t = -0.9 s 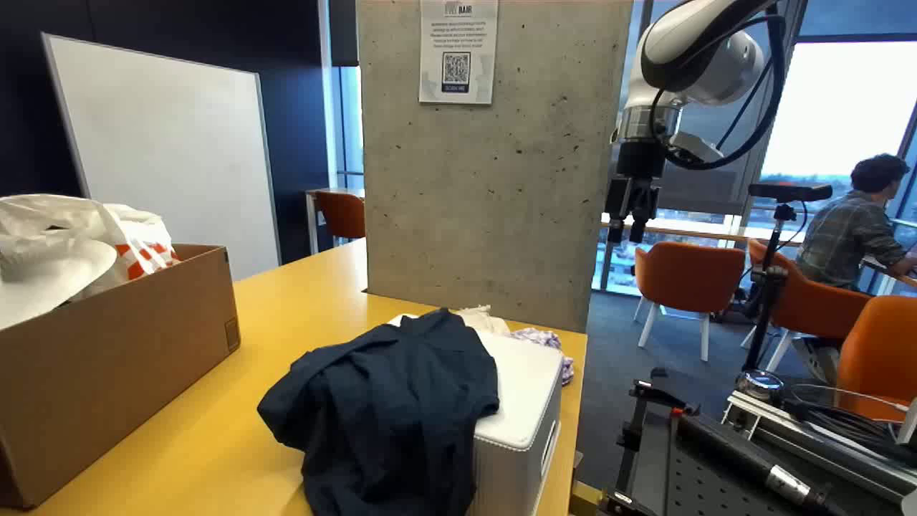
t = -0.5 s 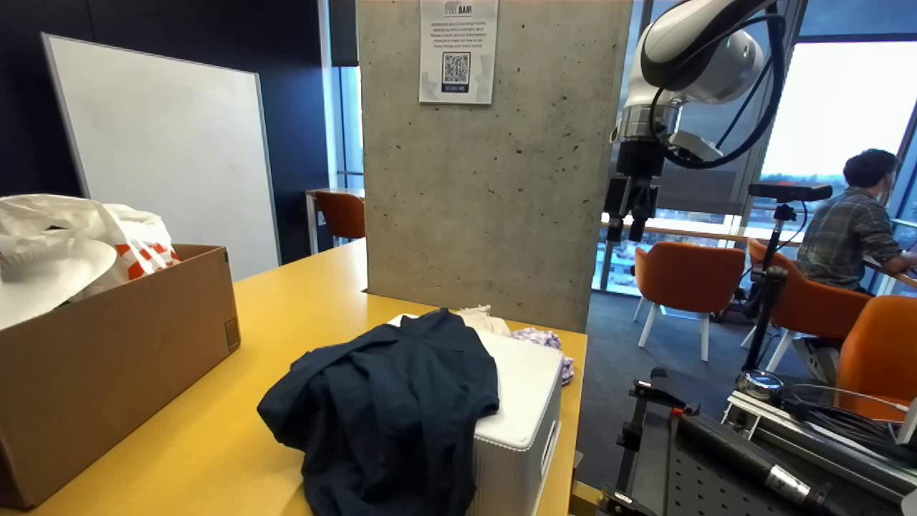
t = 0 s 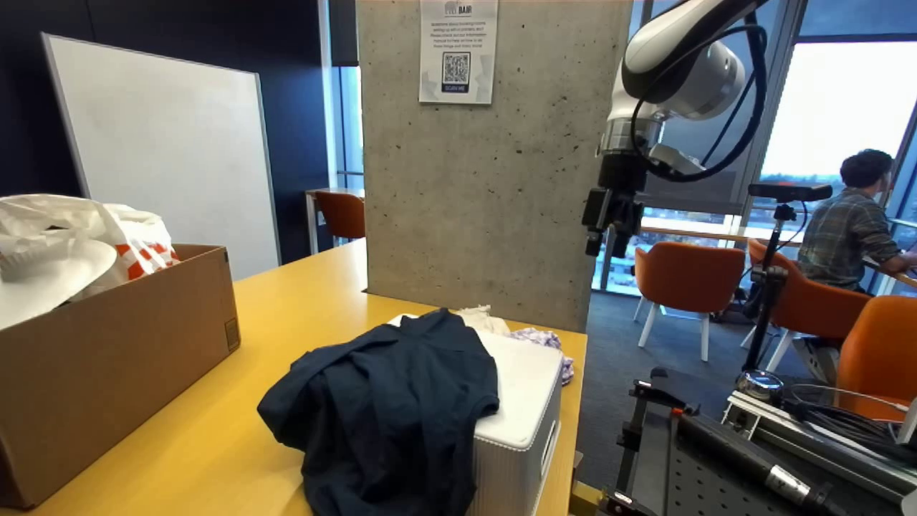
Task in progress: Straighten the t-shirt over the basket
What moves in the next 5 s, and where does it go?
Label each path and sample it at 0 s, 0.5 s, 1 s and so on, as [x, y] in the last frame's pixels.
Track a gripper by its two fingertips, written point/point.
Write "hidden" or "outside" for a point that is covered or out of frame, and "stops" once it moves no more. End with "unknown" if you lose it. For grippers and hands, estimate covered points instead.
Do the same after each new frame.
dark navy t-shirt: [390, 410] [390, 410] [389, 410] [388, 410] [386, 410] [385, 410] [394, 409] [419, 407] [449, 403] stops
gripper: [618, 257]/[594, 256] [581, 303]/[551, 305] [532, 334]/[497, 341] [510, 358]/[474, 368] [499, 367]/[469, 377] [486, 370]/[478, 373] [492, 362]/[491, 363] [522, 336]/[521, 337] [559, 326]/[557, 327] [582, 320]/[567, 325] [585, 309]/[553, 320]

